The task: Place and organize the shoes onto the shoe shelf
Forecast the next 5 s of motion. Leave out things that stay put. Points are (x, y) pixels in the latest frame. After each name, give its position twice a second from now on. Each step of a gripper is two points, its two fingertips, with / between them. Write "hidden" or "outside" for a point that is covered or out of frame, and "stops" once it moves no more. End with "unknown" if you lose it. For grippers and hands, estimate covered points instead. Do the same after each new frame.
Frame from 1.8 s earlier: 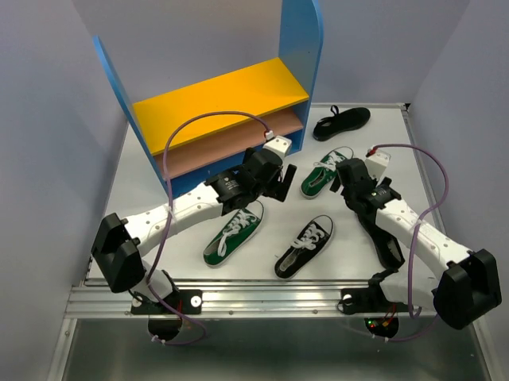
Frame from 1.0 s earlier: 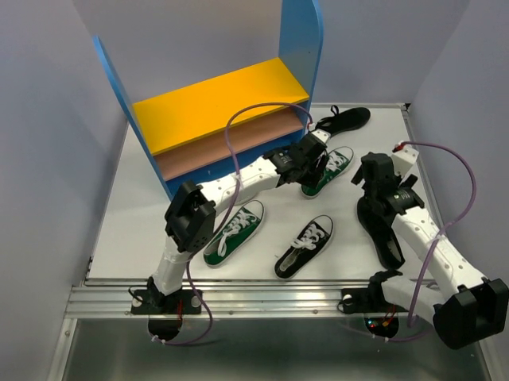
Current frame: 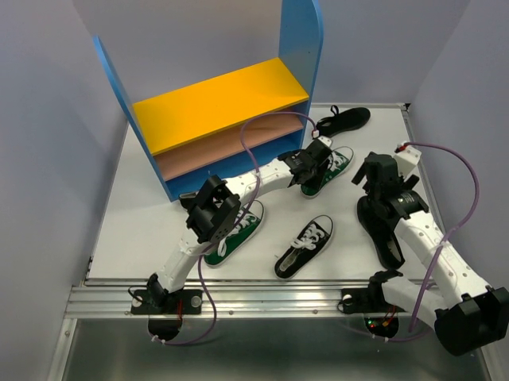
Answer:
green sneaker with white laces: (327, 172) (327, 172) (327, 172) (327, 172) (327, 172) (327, 176) (318, 185) (312, 172) (277, 129) (247, 91) (240, 79)
robot's left gripper: (304, 179)/(316, 184) (303, 165)/(316, 170) (303, 175)/(315, 179) (300, 178)/(316, 184) (301, 178)/(314, 183) (308, 180)/(308, 180) (293, 188)/(293, 188) (287, 174)/(287, 174) (249, 126)/(249, 126) (226, 108)/(226, 108) (226, 99)/(226, 99)

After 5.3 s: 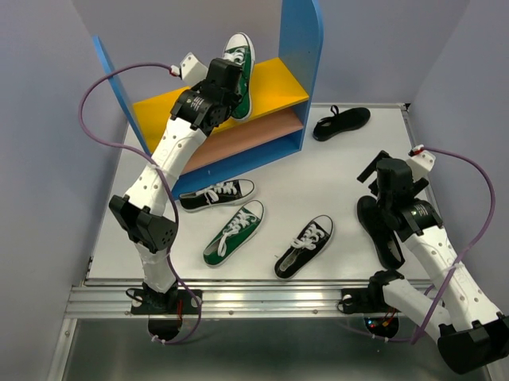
green sneaker with white laces: (239, 77) (245, 90) stops
green sneaker with white laces: (234, 233) (234, 233) (234, 233) (234, 233) (234, 233) (234, 233) (234, 233) (239, 230) (267, 214) (285, 204) (289, 204)
robot's left gripper: (228, 100)/(228, 100) (232, 99)/(244, 86) (244, 94)/(260, 86) (267, 102)/(287, 103) (281, 184)/(296, 192) (250, 226)/(269, 234) (221, 229)/(242, 234) (225, 233)/(233, 234) (259, 219)/(259, 219) (284, 204)/(286, 204) (279, 195)/(296, 198)
robot's right gripper: (370, 169)/(395, 187) (367, 170)/(393, 187) (365, 171)/(391, 187) (347, 166)/(373, 179) (355, 160)/(381, 175) (360, 163)/(386, 179) stops

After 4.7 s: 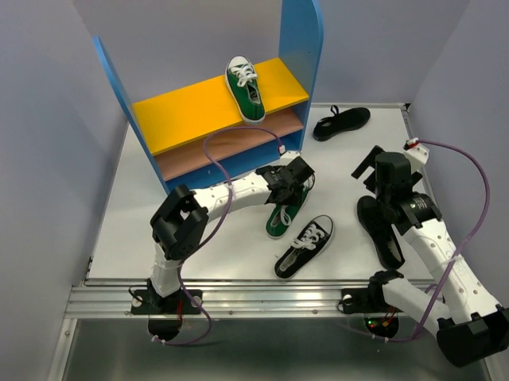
green sneaker with white laces: (289, 204) (289, 204) (290, 201) (297, 187) (299, 166) (292, 149) (285, 183) (284, 209) stops
robot's left gripper: (278, 200)/(295, 201) (274, 205)/(290, 209) (283, 209)/(283, 209) (294, 188)/(294, 188) (296, 169)/(296, 169) (282, 140)/(282, 140) (286, 184)/(286, 184) (272, 208)/(290, 214) (271, 206)/(283, 210) (262, 213)/(274, 216) (269, 218)/(281, 221)

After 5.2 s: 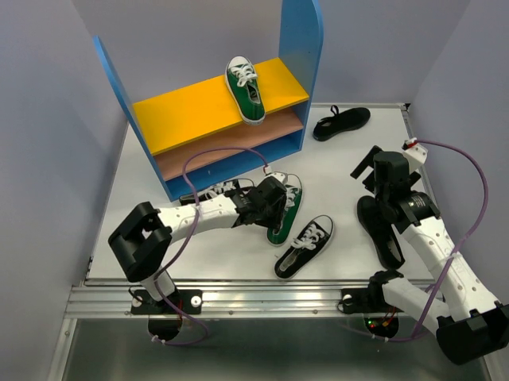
green sneaker with white laces: (285, 210) (285, 209) (293, 180) (285, 125) (272, 80) (268, 65) (273, 75) (279, 83) stops
robot's left gripper: (269, 221)/(280, 224) (272, 223)/(272, 223) (279, 194)/(279, 194) (268, 147)/(268, 147) (266, 108)/(266, 108) (267, 89)/(267, 89) (271, 95)/(279, 91) (276, 86)/(291, 81) (279, 111)/(298, 115) (217, 197)/(237, 205) (204, 192)/(225, 199)

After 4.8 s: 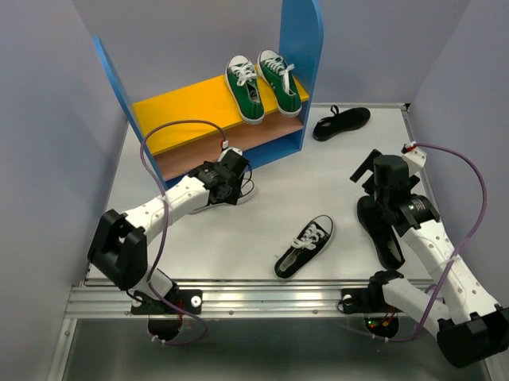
black sneaker with white laces: (217, 194) (217, 194) (217, 194) (217, 194) (222, 198) (242, 203) (254, 208) (256, 209) (256, 209) (251, 198) (246, 164)
robot's left gripper: (206, 191)/(227, 197) (207, 189)/(226, 195) (202, 184)/(221, 189) (210, 186)/(227, 191) (223, 195)/(223, 195) (241, 200)/(241, 200) (254, 199)/(275, 203) (240, 199)/(258, 208) (251, 207)/(251, 208) (242, 190)/(243, 190) (236, 168)/(238, 168)

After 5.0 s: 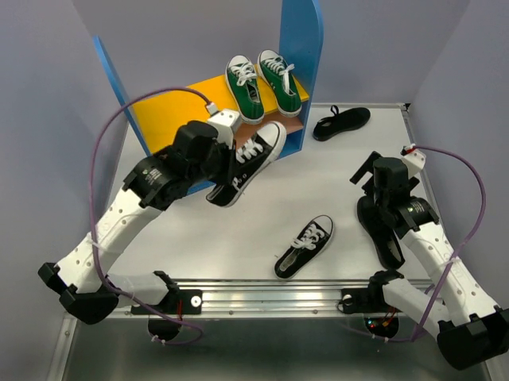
black sneaker with white laces: (247, 164) (199, 117) (176, 101) (169, 108) (168, 113) stops
black sneaker with white laces: (305, 246) (305, 246) (305, 246) (305, 246) (305, 246) (305, 246) (305, 246) (305, 246) (294, 238) (274, 194) (250, 134)
robot's left gripper: (236, 167)/(238, 168) (187, 110)/(190, 110) (172, 109)/(175, 108) (165, 111)/(171, 107) (171, 95)/(188, 89) (271, 157)/(287, 164) (285, 232)/(305, 249) (297, 248)/(309, 260) (296, 246)/(296, 246) (277, 200)/(278, 200) (245, 146)/(246, 146)

